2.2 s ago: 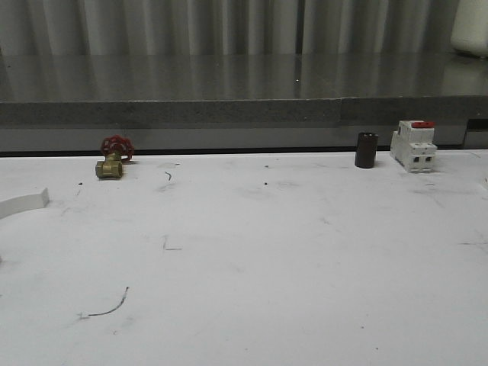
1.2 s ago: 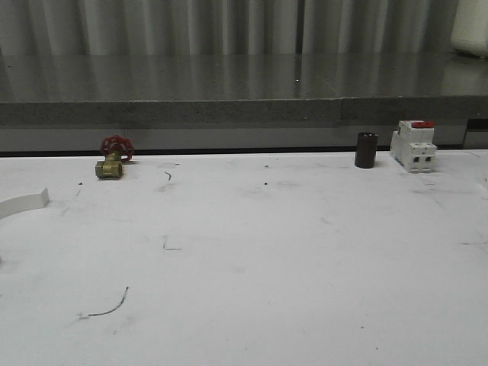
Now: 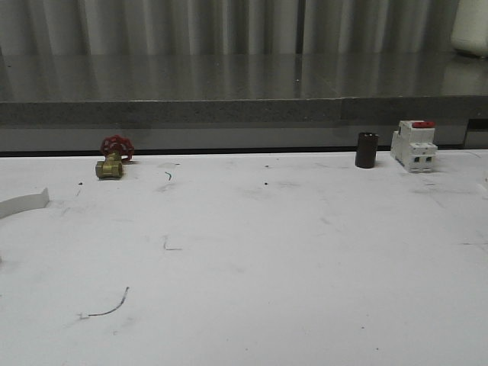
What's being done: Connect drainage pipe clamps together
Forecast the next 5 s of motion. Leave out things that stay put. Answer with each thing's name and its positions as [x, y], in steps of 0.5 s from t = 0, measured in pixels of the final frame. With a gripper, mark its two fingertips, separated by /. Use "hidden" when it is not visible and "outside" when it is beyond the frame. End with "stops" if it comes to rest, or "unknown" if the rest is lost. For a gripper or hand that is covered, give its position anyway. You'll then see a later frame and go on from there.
white half-ring pipe clamp: [8, 223] [8, 223] [8, 223] [8, 223] [8, 223] [8, 223] [8, 223] [9, 222] [77, 198] [183, 162] [189, 196]
robot's left gripper: outside outside outside outside outside outside outside outside outside [158, 158]/[170, 156] [167, 183]/[180, 182]

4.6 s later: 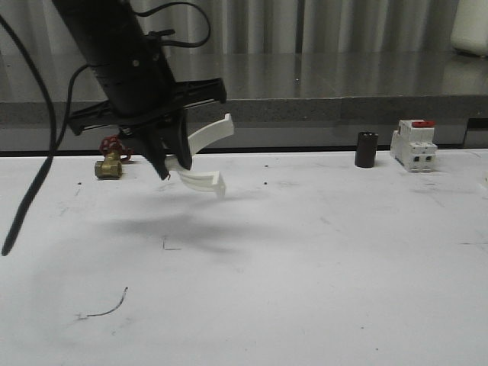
white half-ring pipe clamp: [198, 157] [187, 203] [185, 218] [186, 220] [190, 223] stops
robot's left gripper: [174, 149]/[186, 147] [165, 191]/[178, 190] [162, 210]/[178, 209] [163, 209]/[179, 208] [157, 207]/[198, 203] [134, 79]/[162, 83] outside outside outside outside outside

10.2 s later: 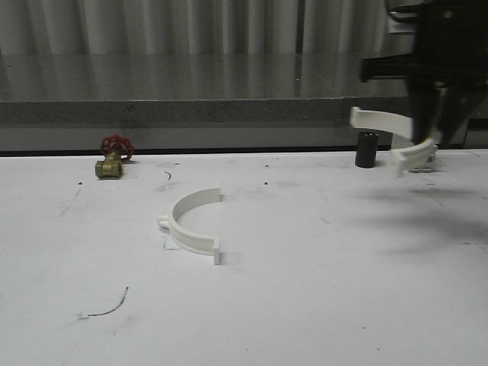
white half-ring pipe clamp: [400, 140] [288, 185] [253, 204] [249, 210] [249, 216] [249, 222] stops
robot's right gripper: [427, 143]/[450, 144] [296, 189]/[317, 190] [266, 202]/[284, 204] [266, 209]/[284, 210] [266, 221]/[284, 223] [266, 225]/[284, 226] [263, 221]/[280, 223] [262, 221]/[281, 223] [258, 221]/[291, 225] [255, 174]/[290, 179] [281, 118]/[281, 118]

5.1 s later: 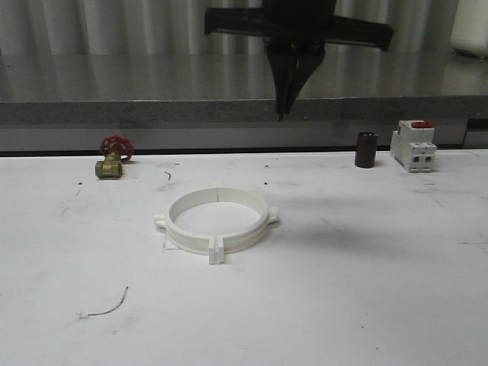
robot's right gripper: [283, 106]/[283, 106] [478, 31]/[478, 31] outside outside outside outside outside outside outside outside outside

